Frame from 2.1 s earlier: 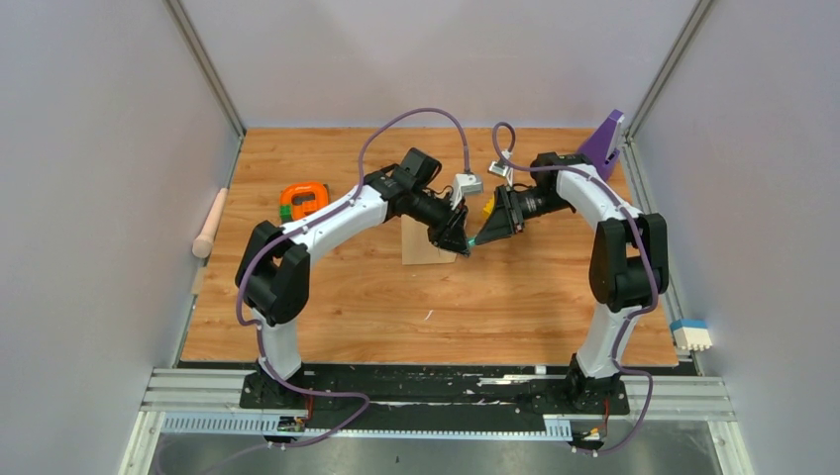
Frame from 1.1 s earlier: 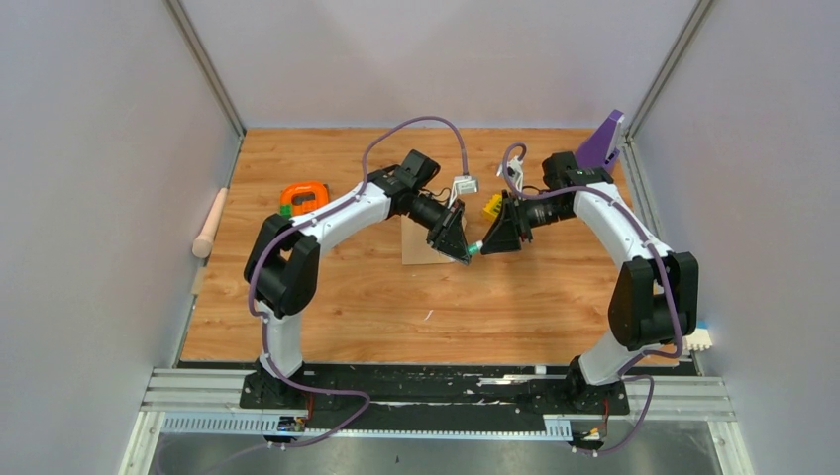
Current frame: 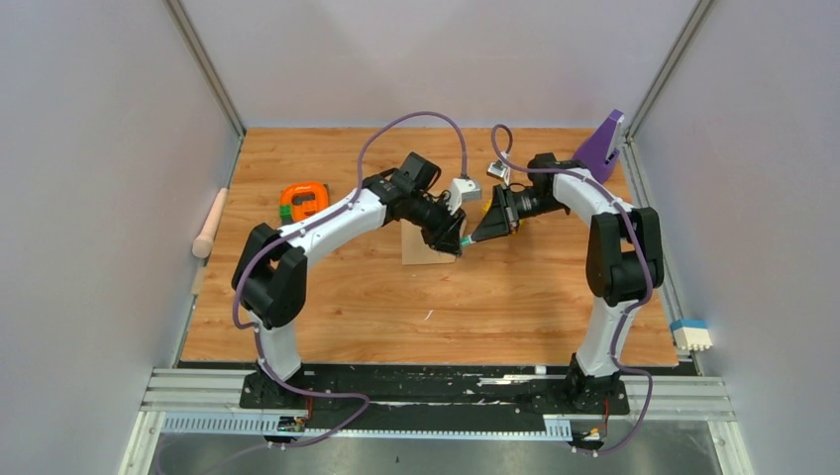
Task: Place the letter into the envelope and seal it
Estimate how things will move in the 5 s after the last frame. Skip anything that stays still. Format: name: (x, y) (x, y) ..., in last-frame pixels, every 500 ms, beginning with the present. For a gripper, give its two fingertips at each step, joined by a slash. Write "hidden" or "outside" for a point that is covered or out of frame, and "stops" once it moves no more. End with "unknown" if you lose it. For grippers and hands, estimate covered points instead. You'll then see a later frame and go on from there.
green and white glue stick: (463, 244) (468, 247) (472, 255) (475, 264) (476, 268) (475, 269) (473, 263) (472, 255) (474, 266) (476, 271) (476, 273)
robot's left gripper: (460, 250)/(462, 255) (464, 249)/(466, 256) (474, 264)/(474, 267) (476, 278)/(475, 278) (476, 279)/(475, 281) (476, 278)/(475, 280) (474, 275)/(474, 278) (469, 256)/(471, 261) (475, 270)/(475, 274) (476, 283)/(475, 285) (476, 283)/(476, 285)
robot's right gripper: (472, 238)/(472, 239) (473, 233)/(475, 239) (503, 259)/(501, 240) (499, 269)/(496, 245) (489, 271)/(486, 255) (486, 267)/(484, 258) (483, 260)/(482, 256) (478, 238)/(475, 237) (492, 259)/(487, 246) (494, 268)/(491, 248) (489, 271)/(486, 253)

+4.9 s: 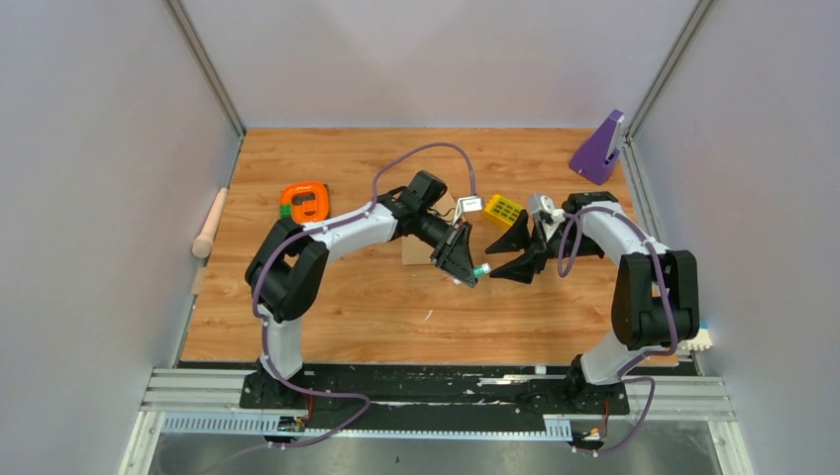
robot's left gripper: (477, 283)/(476, 285) (475, 284)/(475, 286) (474, 283)/(474, 285) (474, 280)/(473, 282) (474, 278)/(473, 280) (470, 263)/(471, 267) (474, 274)/(475, 278) (477, 282)/(476, 285) stops
robot's right gripper: (490, 272)/(485, 252) (484, 273)/(481, 260) (482, 276)/(478, 263) (482, 273)/(478, 262) (482, 266)/(480, 260) (479, 252)/(476, 248) (492, 273)/(485, 249) (490, 273)/(484, 249) (482, 275)/(477, 260) (483, 279)/(478, 264) (485, 271)/(479, 254)

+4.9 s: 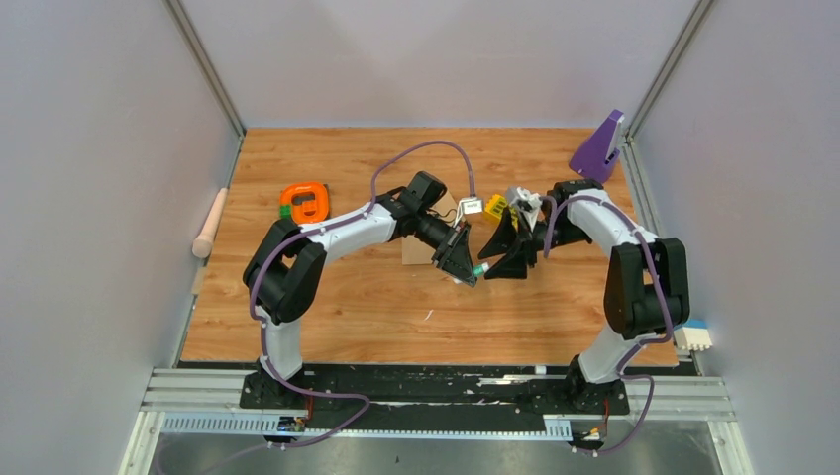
green and white glue stick: (475, 272) (474, 269) (471, 265) (471, 265) (471, 265) (471, 266) (471, 266) (471, 266) (471, 266) (467, 264) (469, 232)
robot's left gripper: (476, 281)/(475, 284) (473, 278)/(474, 280) (472, 273)/(472, 276) (472, 273)/(473, 276) (473, 273)/(473, 275) (474, 274)/(474, 276) (474, 275)/(474, 277) (474, 276)/(474, 278) (473, 274)/(473, 278) (440, 223)/(444, 235) (389, 186)/(404, 194)
robot's right gripper: (484, 275)/(478, 257) (488, 276)/(483, 257) (484, 272)/(481, 250) (478, 275)/(474, 257) (477, 274)/(474, 257) (477, 273)/(474, 259) (475, 270)/(472, 260) (476, 267)/(474, 260) (475, 266)/(473, 261) (476, 263)/(474, 258) (476, 230)/(478, 226)

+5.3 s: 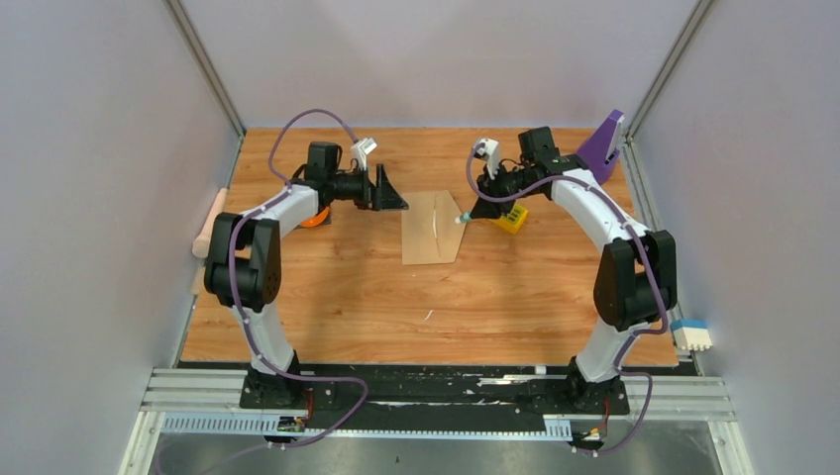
green and white glue stick: (470, 215) (445, 196) (436, 209) (431, 219) stops
robot's left gripper: (392, 204)/(407, 205) (400, 202)/(413, 197) (407, 204)/(418, 195) (413, 211)/(424, 201) (413, 212)/(424, 202) (415, 216)/(419, 213) (415, 218)/(415, 218) stops
robot's right gripper: (471, 216)/(473, 211) (448, 198)/(451, 192) (435, 210)/(436, 204) (437, 221)/(437, 214) (430, 220)/(430, 214) (428, 217)/(428, 210) (430, 221)/(430, 215) (430, 224)/(430, 218) (430, 225)/(430, 219) (429, 218)/(430, 211) (429, 218)/(430, 212)

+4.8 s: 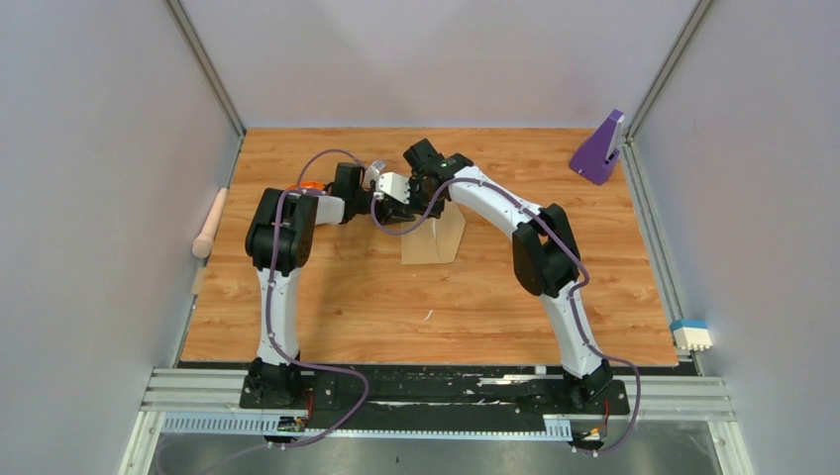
green and white glue stick: (432, 213) (431, 220) (430, 228) (430, 226) (430, 218) (430, 209) (438, 207) (461, 237) (464, 246) (467, 247) (468, 236)
robot's left gripper: (415, 218)/(415, 218) (415, 218)/(415, 218) (415, 218)/(415, 218) (415, 218)/(415, 218) (415, 218)/(415, 218) (415, 218)/(415, 218) (412, 215)/(421, 208) (416, 198)/(426, 191) (451, 204)/(447, 204) (465, 231)/(461, 230) (469, 237)/(471, 236)
robot's right gripper: (428, 216)/(429, 210) (432, 223)/(432, 216) (434, 232)/(435, 226) (436, 229)/(436, 223) (440, 222)/(440, 216) (434, 213)/(435, 206) (444, 209)/(446, 202) (470, 238)/(471, 234) (476, 248)/(475, 245) (478, 245)/(478, 242) (476, 234)/(476, 231)

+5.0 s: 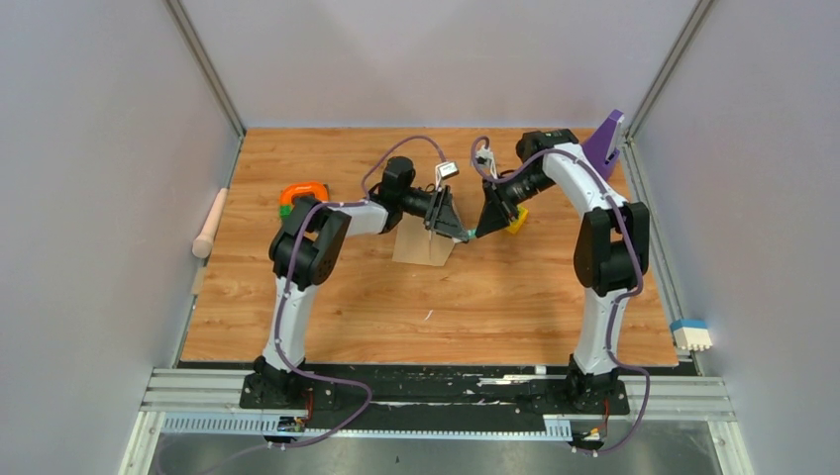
green and white glue stick: (469, 236) (467, 239) (465, 238) (455, 230) (395, 196) (351, 208) (347, 211) (346, 211) (345, 210) (342, 210) (338, 210)
robot's left gripper: (468, 239)/(468, 237) (464, 242)/(467, 243) (466, 246)/(466, 246) (464, 242)/(464, 242) (386, 198)/(389, 198) (347, 215)/(353, 215) (334, 215)/(353, 215) (331, 215)/(355, 216) (349, 199)/(379, 201) (373, 215)/(401, 219) (375, 215)/(403, 220)
robot's right gripper: (476, 235)/(476, 232) (476, 238)/(477, 235) (472, 239)/(472, 237) (471, 239)/(472, 231) (483, 233)/(494, 217) (476, 236)/(490, 221) (473, 233)/(488, 218) (472, 233)/(488, 220) (462, 226)/(479, 220) (449, 234)/(465, 229) (446, 232)/(457, 230)

